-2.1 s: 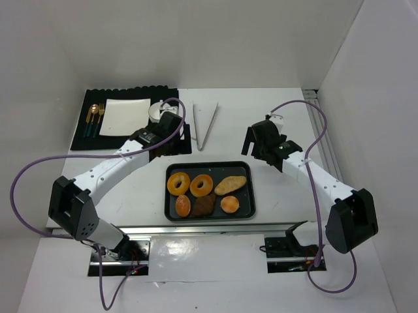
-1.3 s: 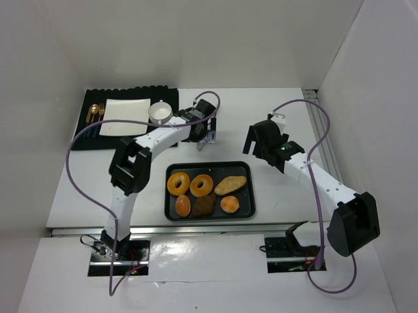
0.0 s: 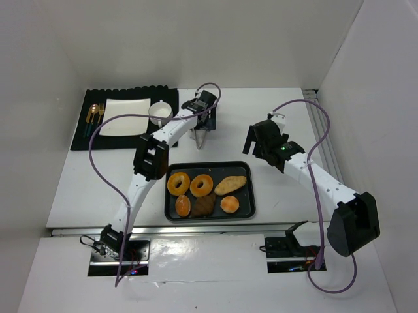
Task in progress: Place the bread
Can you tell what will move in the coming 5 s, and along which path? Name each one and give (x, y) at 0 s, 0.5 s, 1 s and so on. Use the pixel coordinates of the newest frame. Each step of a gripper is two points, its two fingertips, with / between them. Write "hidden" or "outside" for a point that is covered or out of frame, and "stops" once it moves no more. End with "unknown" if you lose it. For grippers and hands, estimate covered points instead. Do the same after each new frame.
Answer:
metal tongs: (204, 125) (200, 119) (187, 116) (174, 127) (168, 150) (166, 167) (168, 187) (173, 191) (176, 190) (177, 190) (176, 185)
golden bagel: (178, 184) (178, 184) (178, 184) (178, 184) (178, 184) (178, 184) (178, 184) hidden hidden (192, 174) (193, 173)
robot's left gripper: (192, 129)/(209, 129) (196, 128)/(203, 129) (185, 99)/(191, 99) (166, 137)/(173, 138) (164, 149)/(173, 150) (161, 169)/(170, 172) (161, 186)/(171, 191) (165, 190)/(176, 196) (166, 189)/(176, 195) (167, 190)/(177, 195) (171, 187)/(178, 190)

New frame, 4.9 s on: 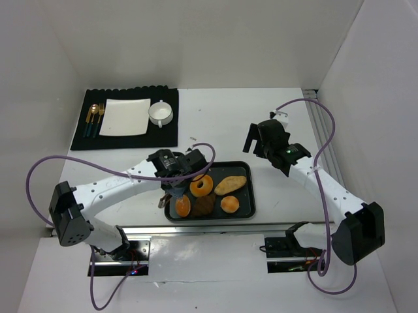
metal tongs: (178, 190) (173, 170) (137, 112) (135, 103) (135, 99) (160, 127) (180, 163) (181, 182) (179, 187) (179, 189) (178, 180)
golden bagel: (193, 173) hidden hidden (127, 110) stops
golden bagel: (201, 186) (201, 186) (201, 186) (201, 186) (201, 186) (201, 186) (201, 186) (201, 186) (201, 186) (201, 186) (201, 175)
robot's left gripper: (170, 190)/(176, 194) (166, 173)/(173, 175) (130, 119)/(137, 117) (126, 107)/(132, 106) (126, 109)/(137, 107) (144, 111)/(153, 110) (176, 170)/(186, 172) (174, 183)/(184, 186) (171, 187)/(182, 190) (172, 189)/(182, 192) (175, 182)/(181, 184)

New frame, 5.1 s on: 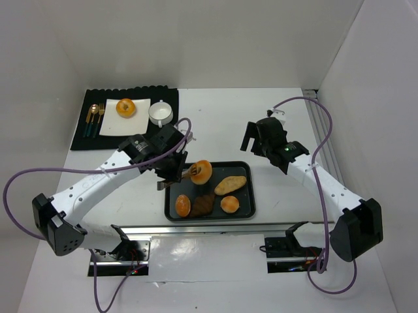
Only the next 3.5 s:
metal tongs: (178, 178) (145, 150) (119, 131) (127, 125) (134, 120) (179, 107) (199, 112) (202, 121)
golden bagel: (201, 172) (154, 141) (120, 120) (128, 119) (131, 121) stops
robot's left gripper: (174, 178)/(180, 180) (138, 154)/(145, 153) (115, 136)/(120, 134) (123, 131)/(129, 129) (122, 129)/(133, 124) (162, 112)/(174, 111) (193, 120)/(204, 120) (192, 118)/(211, 119)
robot's right gripper: (244, 143)/(266, 149) (241, 137)/(263, 142) (239, 137)/(261, 141) (238, 138)/(260, 142) (239, 138)/(261, 142) (241, 137)/(263, 141) (245, 136)/(267, 141) (245, 137)/(267, 142)

